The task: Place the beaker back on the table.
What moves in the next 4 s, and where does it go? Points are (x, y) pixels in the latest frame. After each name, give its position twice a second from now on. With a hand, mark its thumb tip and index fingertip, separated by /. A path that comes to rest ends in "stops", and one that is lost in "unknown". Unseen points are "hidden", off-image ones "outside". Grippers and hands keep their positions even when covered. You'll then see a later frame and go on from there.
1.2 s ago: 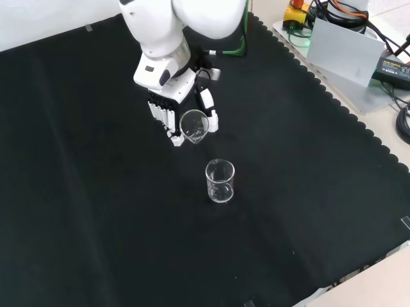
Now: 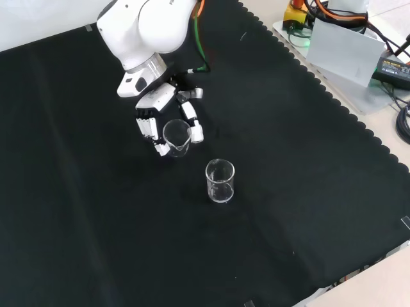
clear glass beaker: (177, 138) (172, 145) (169, 150) (171, 152) (171, 155) stops
white and black robot hand: (196, 140)/(165, 153) (191, 146)/(160, 158) (188, 151)/(157, 162) (190, 154)/(159, 165) (190, 155)/(158, 167) (188, 155)/(154, 167) (189, 149)/(150, 161) (197, 131)/(155, 139) (205, 114)/(161, 120)

